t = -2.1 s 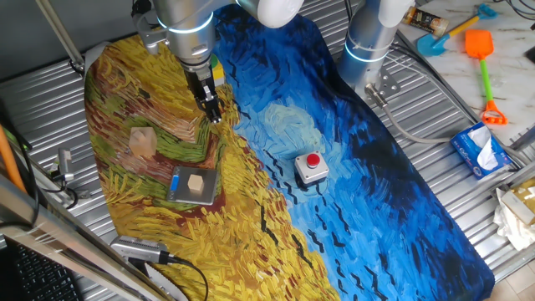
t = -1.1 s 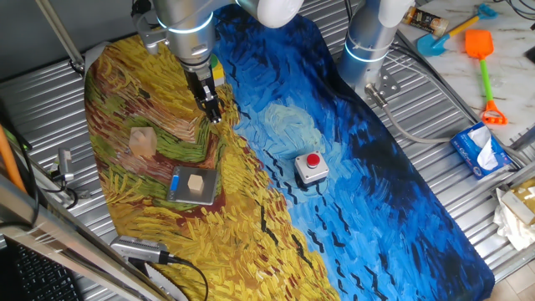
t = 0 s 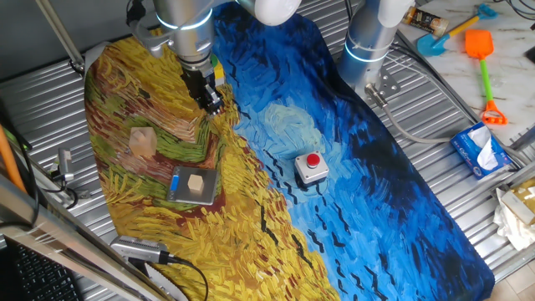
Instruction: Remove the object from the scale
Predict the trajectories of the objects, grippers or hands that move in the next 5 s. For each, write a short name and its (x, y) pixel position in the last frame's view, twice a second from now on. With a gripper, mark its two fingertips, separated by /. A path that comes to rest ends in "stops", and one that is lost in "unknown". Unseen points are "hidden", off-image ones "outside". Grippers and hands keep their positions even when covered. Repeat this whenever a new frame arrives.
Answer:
gripper: (212, 117)/(203, 107) (208, 114)/(208, 114) (207, 117)/(207, 117) (206, 122)/(206, 122) (198, 133)/(198, 133) (194, 144)/(194, 144) (192, 156)/(192, 156) (194, 164)/(194, 164) (197, 170)/(194, 168) (202, 175)/(190, 169) (203, 179)/(191, 173)

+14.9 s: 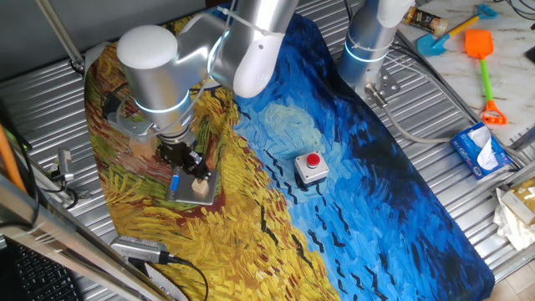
small wooden block: (200, 187) (200, 187) (200, 187) (200, 187) (200, 187) (200, 187) (200, 187) (200, 187) (199, 187) (197, 184) (192, 174)
gripper: (200, 180)/(176, 167) (199, 179)/(177, 169) (198, 179)/(179, 171) (198, 179)/(179, 170) (205, 185)/(181, 173) (207, 187)/(184, 176) (206, 189)/(187, 180) (207, 191)/(188, 182) (204, 191)/(191, 184) (201, 188)/(193, 184) (194, 177)/(186, 173)

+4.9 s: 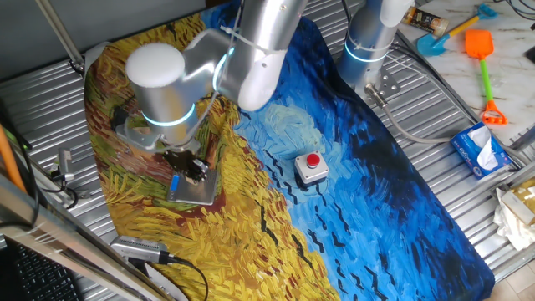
small wooden block: (193, 177) (188, 163) (186, 155) stops
gripper: (196, 180)/(187, 176) (191, 164)/(183, 160) (189, 154)/(181, 151) (189, 155)/(181, 152) stops

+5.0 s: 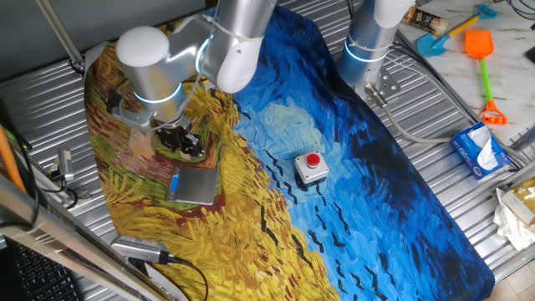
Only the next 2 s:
gripper: (192, 158)/(180, 153) (196, 156)/(173, 147) (194, 150)/(171, 140) (191, 148)/(178, 141) (193, 149)/(192, 148)

